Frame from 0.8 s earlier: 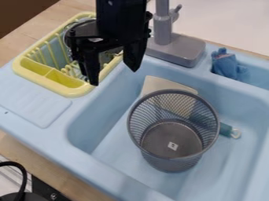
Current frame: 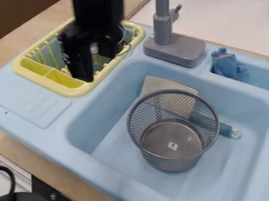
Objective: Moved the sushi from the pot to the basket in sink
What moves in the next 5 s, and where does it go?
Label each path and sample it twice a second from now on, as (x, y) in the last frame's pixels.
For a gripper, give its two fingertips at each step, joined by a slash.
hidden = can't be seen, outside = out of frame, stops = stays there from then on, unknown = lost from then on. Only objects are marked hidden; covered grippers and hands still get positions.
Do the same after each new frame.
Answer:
black robot gripper: (86, 81)/(110, 57) (87, 51)/(87, 31) (95, 34)/(78, 17) (112, 36)/(88, 22) (116, 40)/(91, 25) (116, 44)/(92, 29) (112, 49)/(89, 38) (110, 49)/(91, 41) (109, 47)/(96, 39) (103, 41)/(95, 31) (93, 31)/(89, 21)

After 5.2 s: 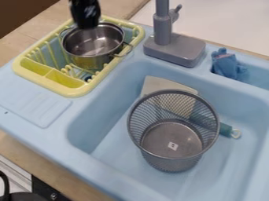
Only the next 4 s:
sushi roll: hidden (108, 65) (147, 87) (174, 112) (188, 135) (182, 136) stops
black robot gripper: (88, 28)/(87, 16) (101, 79)/(103, 60) (139, 110)/(143, 91) (160, 129)/(166, 106) (164, 142)/(172, 114) (154, 139)/(162, 111) (142, 129)/(150, 102) (120, 113)/(127, 86) (103, 112)/(105, 83)

